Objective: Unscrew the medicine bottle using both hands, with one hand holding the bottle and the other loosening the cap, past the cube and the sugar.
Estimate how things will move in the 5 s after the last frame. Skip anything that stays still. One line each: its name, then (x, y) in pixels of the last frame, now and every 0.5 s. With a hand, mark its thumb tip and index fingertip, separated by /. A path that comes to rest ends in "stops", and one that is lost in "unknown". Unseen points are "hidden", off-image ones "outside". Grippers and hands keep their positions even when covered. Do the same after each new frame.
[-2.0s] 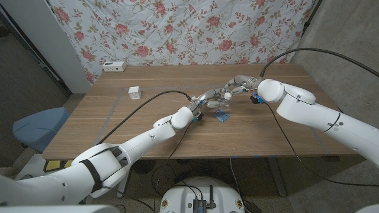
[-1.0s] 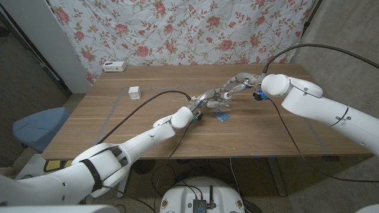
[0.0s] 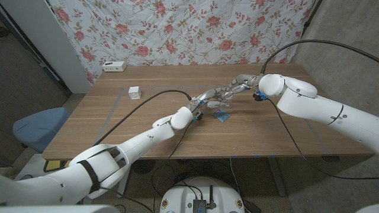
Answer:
right robot hand: (224, 97)/(228, 91) (224, 98)/(228, 91) (225, 98)/(228, 92) (225, 99)/(228, 93) (227, 99)/(227, 93) (228, 99)/(227, 92) (230, 98)/(226, 92) stops

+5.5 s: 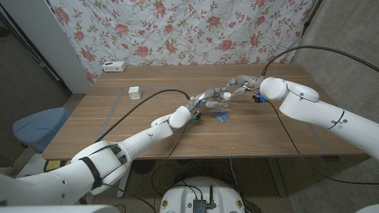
right robot hand: (232, 96)/(226, 89) (229, 97)/(225, 89) (226, 98)/(226, 90) (224, 98)/(227, 91) (225, 98)/(227, 92) (225, 99)/(227, 92) (227, 100)/(227, 93) (227, 100)/(227, 93) (228, 100)/(227, 93) (230, 98)/(227, 93) (232, 97)/(227, 92)

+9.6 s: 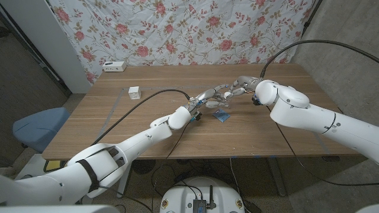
right robot hand: (226, 98)/(228, 92) (227, 98)/(228, 92) (229, 98)/(227, 92) (231, 97)/(228, 91) (232, 96)/(228, 91) (234, 96)/(229, 89) (233, 96)/(229, 89) (232, 96)/(227, 88) (230, 96)/(228, 86) (227, 95)/(229, 86) (226, 94)/(230, 87)

